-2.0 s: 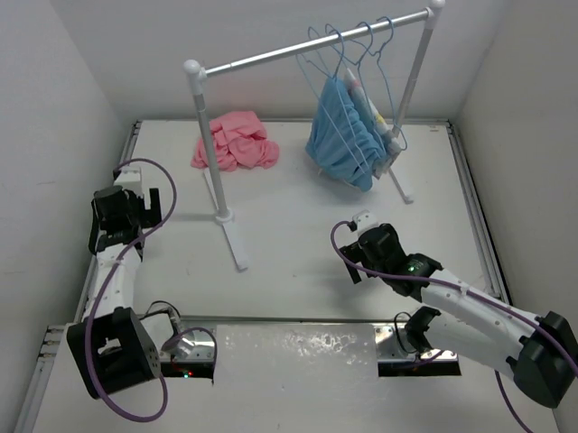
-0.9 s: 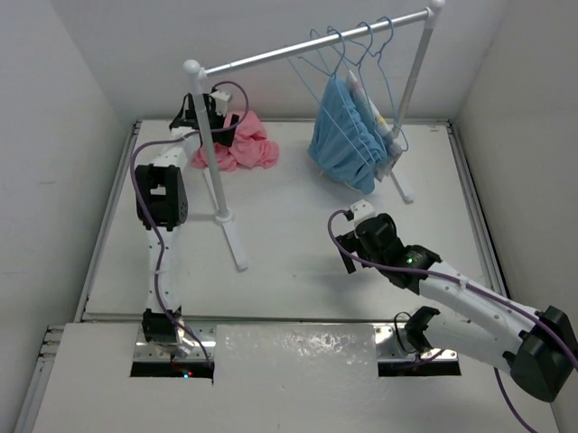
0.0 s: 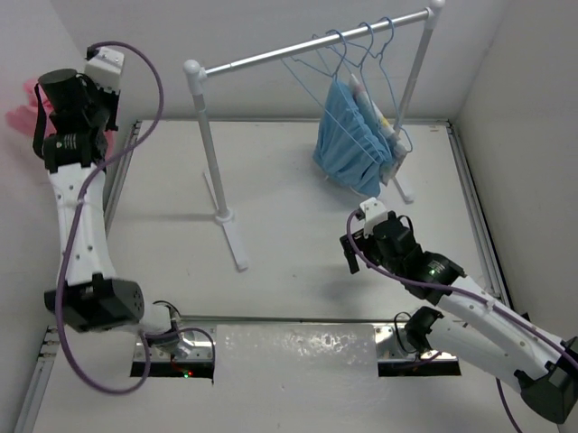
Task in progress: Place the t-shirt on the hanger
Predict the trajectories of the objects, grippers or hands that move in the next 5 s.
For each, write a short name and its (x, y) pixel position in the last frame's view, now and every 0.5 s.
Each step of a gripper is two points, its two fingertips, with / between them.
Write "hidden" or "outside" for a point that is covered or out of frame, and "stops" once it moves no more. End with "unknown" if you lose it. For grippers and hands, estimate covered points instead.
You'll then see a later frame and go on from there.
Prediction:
pink t-shirt: (60, 119) (182, 204) (254, 245) (289, 263) (291, 263) (291, 263) (293, 231) (299, 201) (309, 227) (320, 255) (321, 261)
robot's left gripper: (105, 103)/(109, 104) (205, 182)/(206, 185) (259, 211)/(259, 214) (269, 203)/(276, 220) (281, 238)/(287, 257) (274, 240)/(275, 241) (258, 161)/(260, 163) (226, 130)/(228, 132) (227, 109)/(229, 112) (289, 189)/(291, 193) (279, 167)/(292, 184)
robot's right gripper: (346, 252)/(376, 235) (336, 254)/(363, 234) (333, 255)/(361, 236) (339, 251)/(364, 236) (321, 272)/(339, 260) (323, 274)/(323, 274) (370, 216)/(371, 215) (421, 199)/(422, 199) (404, 191)/(405, 190) (368, 213)/(369, 213) (364, 214)/(365, 213)

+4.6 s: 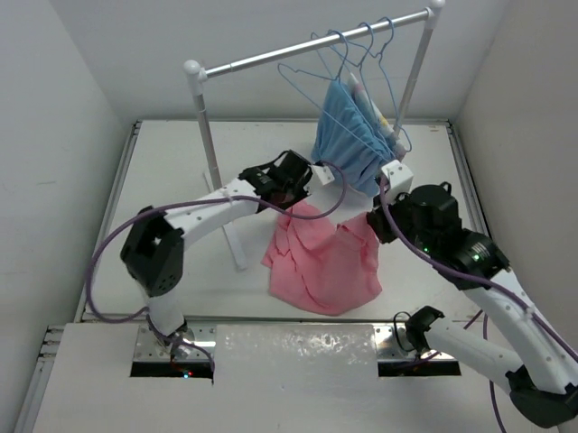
pink t-shirt: (323, 261) (320, 261) (317, 262) (319, 260) (321, 259) (328, 258) (336, 258) (334, 261) (330, 265) (327, 269) (323, 268)
robot's left gripper: (285, 195)/(288, 199) (276, 162)/(290, 180) (273, 169)/(286, 186) (291, 229)/(297, 246) (314, 275)/(312, 301) (315, 299)/(314, 301) (317, 303)/(302, 333) (321, 211)/(329, 247) (323, 221)/(329, 248) (324, 210)/(327, 240) (335, 224)/(336, 240)
robot's right gripper: (367, 215)/(368, 214) (354, 219)/(355, 218) (314, 289)/(331, 259) (376, 267)/(379, 266) (358, 271)/(374, 269) (368, 255)/(369, 255) (361, 210)/(362, 209) (337, 224)/(338, 223) (338, 222)/(339, 221) (334, 228)/(335, 228) (330, 226)/(330, 225)

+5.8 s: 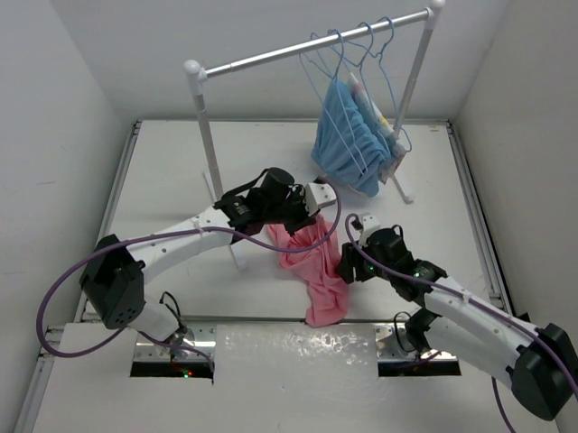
robot's left gripper: (315, 219)/(315, 222) (307, 194)/(308, 197) (276, 174)/(277, 177) (273, 244)/(276, 258) (301, 218)/(305, 238) (305, 236)/(310, 247) (295, 230)/(296, 231) (282, 227)/(283, 229) stops
robot's right gripper: (336, 269)/(350, 263) (355, 217)/(356, 217) (369, 197)/(370, 196) (351, 264)/(352, 264) (344, 259)/(344, 258) (348, 268)/(349, 268) (356, 267)/(357, 267) (344, 271)/(370, 254) (333, 234)/(352, 202) (316, 126)/(350, 108) (333, 111)/(349, 104)

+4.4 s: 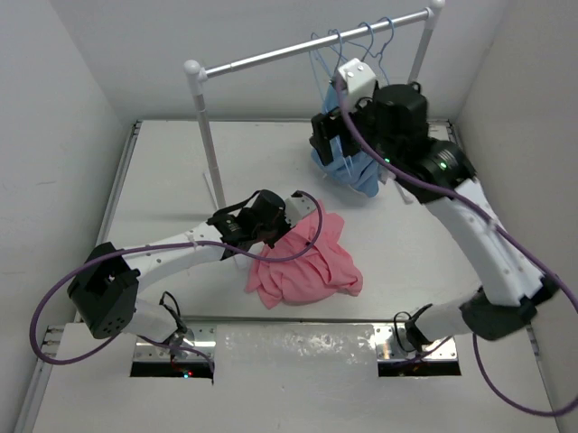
pink t-shirt: (304, 260) (304, 260) (304, 260) (304, 260) (303, 259) (301, 258) (301, 258) (299, 254) (297, 248) stops
blue wire hanger: (334, 101) (335, 101) (331, 100) (340, 96) (354, 176) (362, 228) (360, 248) (348, 247) (333, 245) (322, 247) (319, 250)
robot's left gripper: (281, 227)/(282, 229) (280, 227)/(281, 228) (280, 223)/(282, 224) (281, 222)/(282, 224) (280, 217)/(282, 219) (287, 208)/(288, 210) (289, 202)/(291, 204) (295, 204)/(296, 206) (302, 211)/(303, 214) (308, 239)/(308, 241) (285, 212)/(289, 234)
robot's right gripper: (315, 137)/(349, 115) (330, 107)/(358, 96) (334, 111)/(336, 110) (346, 104)/(347, 103) (357, 182)/(358, 182) (372, 243)/(373, 243) (369, 264)/(370, 264) (352, 262)/(353, 261) (336, 249)/(336, 249) (325, 251)/(326, 250) (324, 259)/(324, 258)

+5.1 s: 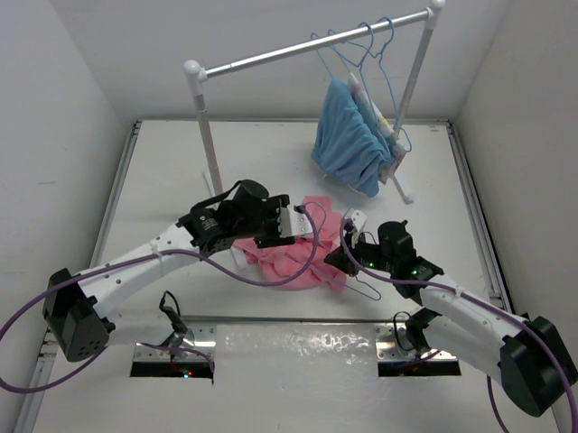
pink t-shirt: (295, 247) (295, 247) (296, 247) (293, 247) (292, 246) (291, 244) (291, 244) (291, 244) (291, 244) (301, 246) (308, 245)
blue wire hanger: (319, 250) (319, 250) (318, 250) (314, 247) (303, 230) (297, 220) (296, 217) (296, 216) (296, 215) (294, 224) (292, 233)
robot's left gripper: (281, 212)/(284, 234) (278, 224)/(279, 249) (285, 230)/(286, 236) (292, 245)/(292, 247) (284, 231)/(284, 233) (277, 220)/(278, 223) (277, 219)/(278, 221) (277, 219)/(278, 221) (277, 218)/(279, 220) (271, 223)/(272, 226) (265, 227)/(266, 230)
robot's right gripper: (324, 258)/(324, 258) (324, 258)/(324, 257) (324, 259)/(324, 258) (321, 251)/(322, 250) (321, 242)/(343, 220) (340, 236)/(352, 234) (322, 245)/(339, 243) (317, 238)/(333, 237) (317, 243)/(320, 242) (353, 237)/(354, 237) (363, 235)/(364, 235)

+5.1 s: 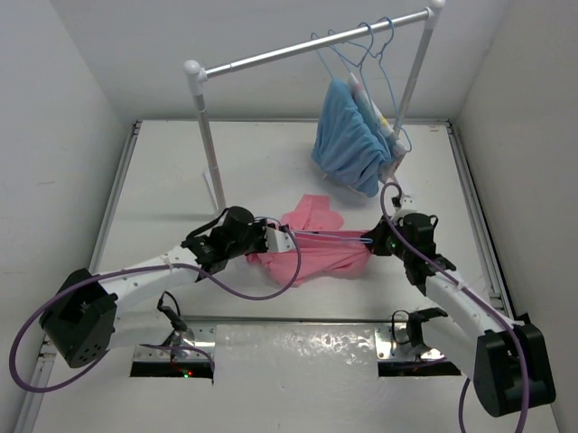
pink t-shirt: (310, 244) (313, 242) (316, 239) (319, 240) (322, 246) (323, 251) (322, 255) (326, 253) (332, 253) stops
blue wire hanger: (292, 235) (297, 232) (303, 230) (309, 236) (317, 250) (320, 253) (322, 250) (330, 248) (337, 244) (341, 242) (344, 240)
robot's left gripper: (265, 228)/(265, 231) (269, 213)/(270, 215) (273, 208)/(274, 210) (287, 228)/(287, 230) (291, 239)/(291, 241) (291, 236)/(291, 239) (286, 224)/(289, 242) (274, 220)/(282, 248) (282, 229)/(288, 241) (274, 208)/(276, 210) (266, 192)/(275, 201)
robot's right gripper: (364, 237)/(365, 237) (375, 231)/(376, 231) (380, 237)/(381, 237) (375, 233)/(376, 233) (346, 235)/(374, 219) (324, 255)/(333, 241) (328, 247)/(329, 246) (340, 247)/(340, 247) (342, 241)/(343, 240) (344, 242)/(345, 241) (357, 236)/(357, 235)

